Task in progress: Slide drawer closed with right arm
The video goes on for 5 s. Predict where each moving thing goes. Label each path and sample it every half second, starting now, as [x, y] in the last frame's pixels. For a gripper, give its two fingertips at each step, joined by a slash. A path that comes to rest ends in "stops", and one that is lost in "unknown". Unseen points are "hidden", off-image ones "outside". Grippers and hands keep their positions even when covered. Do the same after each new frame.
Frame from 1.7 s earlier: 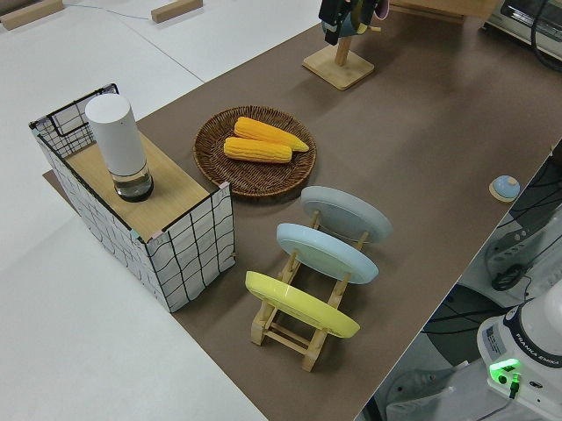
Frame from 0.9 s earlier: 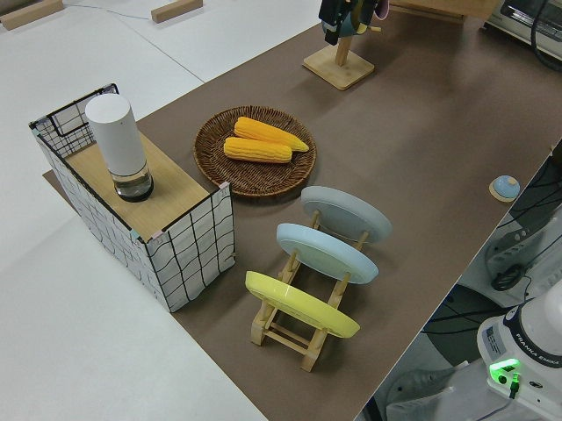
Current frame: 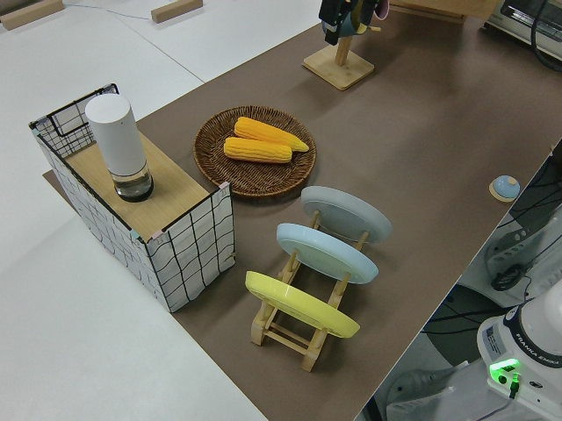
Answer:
right gripper: outside outside outside outside outside [467, 3]/[472, 3] [458, 7]/[462, 8] [448, 12]/[452, 12] outside outside outside

